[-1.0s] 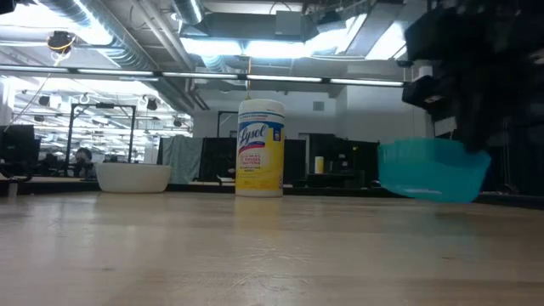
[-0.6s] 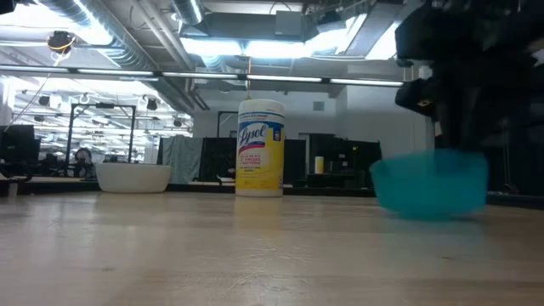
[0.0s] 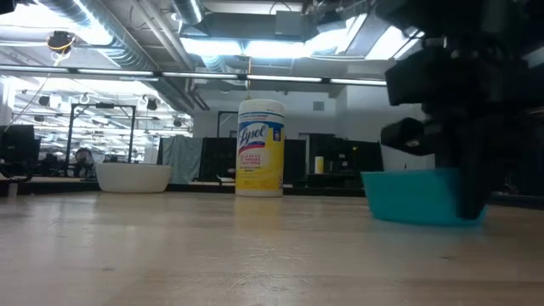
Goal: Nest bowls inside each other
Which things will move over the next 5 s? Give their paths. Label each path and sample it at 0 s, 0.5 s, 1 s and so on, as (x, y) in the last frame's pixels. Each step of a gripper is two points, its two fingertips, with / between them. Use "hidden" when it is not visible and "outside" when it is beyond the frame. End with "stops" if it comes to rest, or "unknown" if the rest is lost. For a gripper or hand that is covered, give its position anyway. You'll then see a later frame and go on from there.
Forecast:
teal plastic bowl: (424, 197) (392, 131) (360, 65) (337, 43) (313, 21) (238, 50) (162, 79) (136, 111) (132, 145) (135, 161) (139, 167)
robot's left gripper: outside (201, 20)/(197, 38) outside outside/(273, 7) (293, 12)/(280, 32) (251, 66)/(251, 66) (169, 87)/(169, 87) (156, 108)/(156, 108) (150, 145)/(150, 145) (154, 163)/(155, 163) (152, 159)/(160, 159)
robot's right gripper: (464, 220)/(462, 220) (430, 96)/(430, 96) (397, 96)/(396, 95) (366, 86)/(366, 86) (344, 56)/(344, 56) (334, 33)/(318, 24) (417, 7)/(387, 4) outside outside outside outside

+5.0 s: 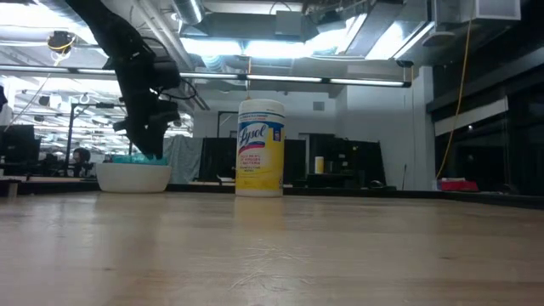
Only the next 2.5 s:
robot's left gripper: (152, 159)/(160, 159) (185, 131)/(190, 127) (157, 28)/(155, 20) (149, 41)/(143, 34) (153, 51)/(148, 46) (153, 102)/(155, 98)
robot's right gripper: outside outside outside (476, 36)/(467, 50) (475, 77)/(468, 84) (488, 141)/(489, 149)

